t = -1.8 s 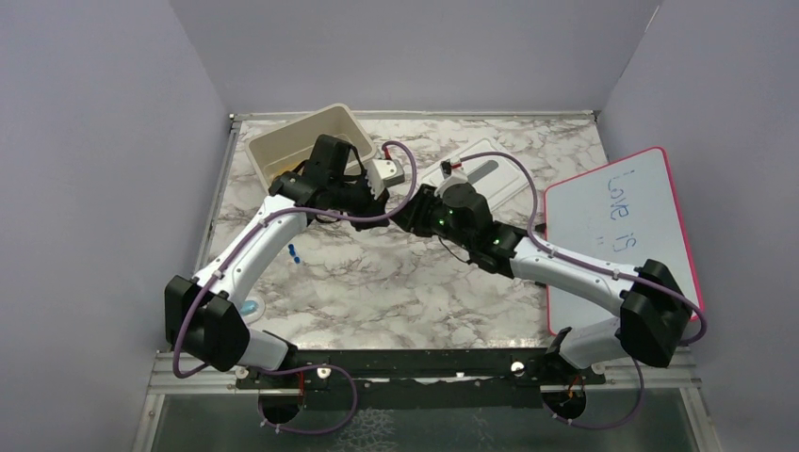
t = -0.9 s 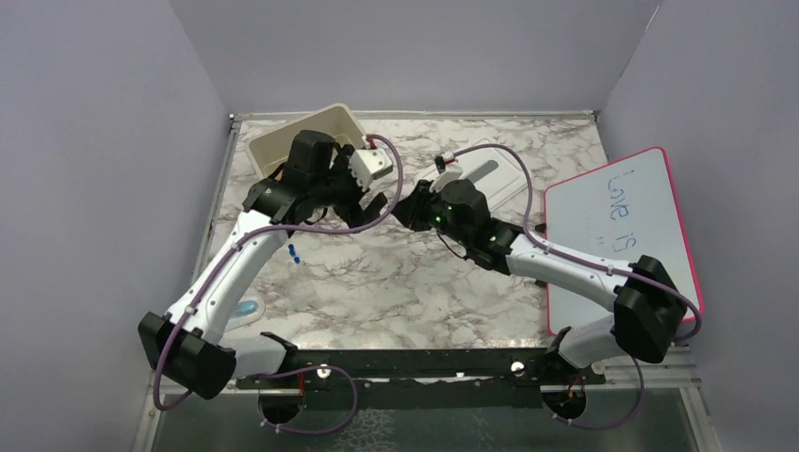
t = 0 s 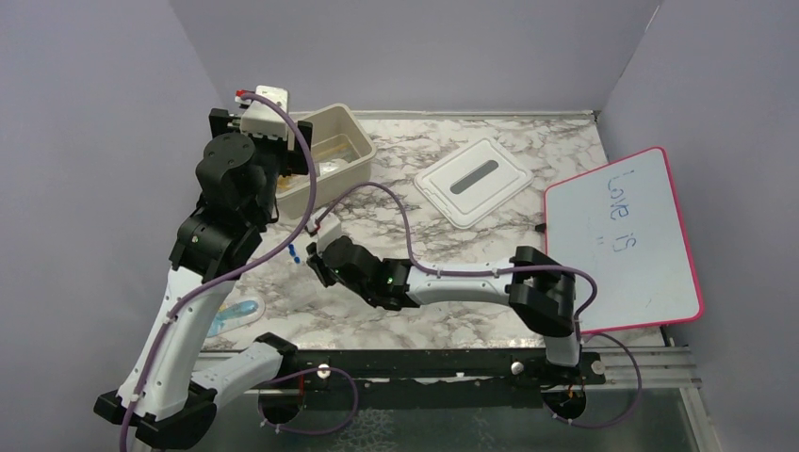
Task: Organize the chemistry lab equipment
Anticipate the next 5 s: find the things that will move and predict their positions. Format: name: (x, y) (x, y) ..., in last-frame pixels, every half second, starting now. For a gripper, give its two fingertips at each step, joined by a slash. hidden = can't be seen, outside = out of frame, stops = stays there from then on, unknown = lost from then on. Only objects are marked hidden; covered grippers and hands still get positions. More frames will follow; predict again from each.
beige plastic bin: (312, 155) (312, 155) (312, 155) (312, 155) (312, 155) (312, 155) (312, 155) (312, 155) (312, 155) (314, 161) (317, 171)
robot's left gripper: (245, 125)/(297, 132) (236, 125)/(289, 130) (236, 125)/(289, 130) (235, 125)/(289, 130) (233, 125)/(288, 130) (234, 125)/(289, 130) (273, 136)/(321, 147) (355, 191)/(387, 198) (356, 182)/(388, 190) (334, 162)/(368, 175) (331, 169)/(357, 180)
robot's right gripper: (310, 258)/(313, 255) (298, 258)/(301, 256) (297, 262)/(300, 259) (298, 268)/(301, 265) (296, 271)/(302, 265) (294, 274)/(309, 262) (346, 237)/(363, 230) (456, 202)/(474, 206) (476, 202)/(490, 206) (484, 211)/(495, 214) (485, 212)/(496, 215)

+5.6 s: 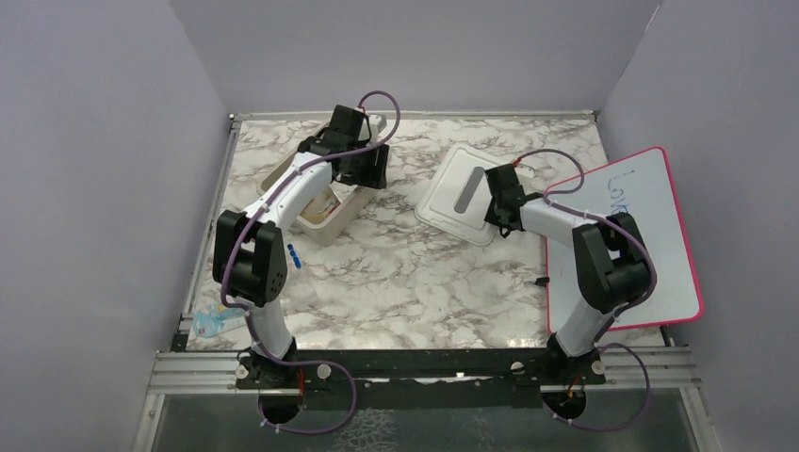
beige plastic bin: (321, 184) (334, 191) (335, 187) (335, 185) (335, 186) (337, 189) stops
white lid with grey handle: (468, 194) (468, 195) (474, 191) (472, 178) (453, 159) (422, 133) (391, 106) (398, 117) (398, 133) (380, 152) (344, 171)
robot's left gripper: (368, 182)/(386, 186) (381, 180)/(404, 183) (399, 180)/(424, 184) (418, 201)/(440, 198) (450, 192)/(454, 191) (440, 165)/(443, 164) (367, 134)/(369, 132) (366, 137)/(367, 135) (334, 165)/(347, 151) (262, 151)/(294, 140) (261, 163)/(293, 152)
robot's right gripper: (495, 218)/(501, 220) (499, 218)/(500, 219) (506, 217)/(507, 217) (506, 208)/(506, 209) (491, 208)/(491, 208) (486, 170)/(501, 180) (447, 142)/(457, 152) (428, 120)/(427, 127) (424, 139)/(423, 141) (386, 156)/(386, 159) (353, 169)/(354, 173)

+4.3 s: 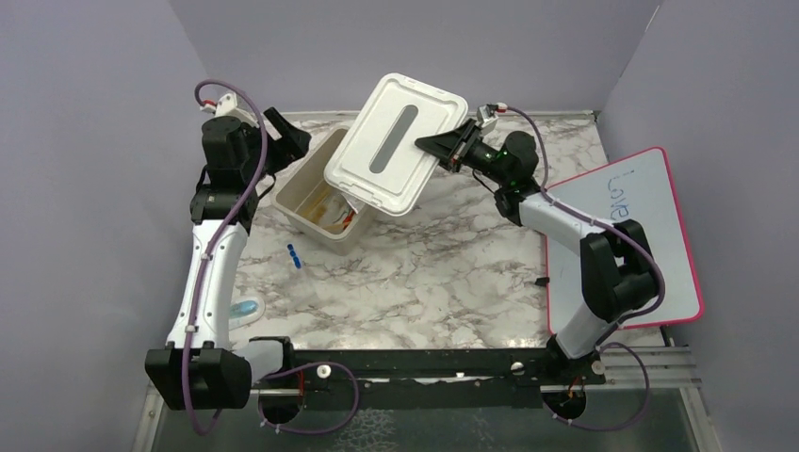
white lid with grey handle: (396, 144) (361, 162) (336, 174) (334, 175) (333, 176) (334, 177) stops
robot's left gripper: (282, 148)/(309, 134) (256, 158)/(289, 147) (263, 171)/(295, 161) (263, 179)/(292, 169) (268, 187)/(294, 179) (273, 181)/(300, 174) (285, 177)/(310, 173) (288, 176)/(313, 172) (287, 162)/(314, 158) (285, 165)/(320, 165) (210, 194)/(256, 184)
robot's right gripper: (416, 143)/(416, 146) (357, 166)/(358, 169) (355, 168)/(356, 171) (350, 171)/(351, 174) (354, 169)/(360, 179) (376, 166)/(385, 179) (377, 183)/(394, 194) (377, 185)/(386, 191) (374, 178)/(395, 184) (447, 185)/(476, 186) (525, 205)/(558, 208)

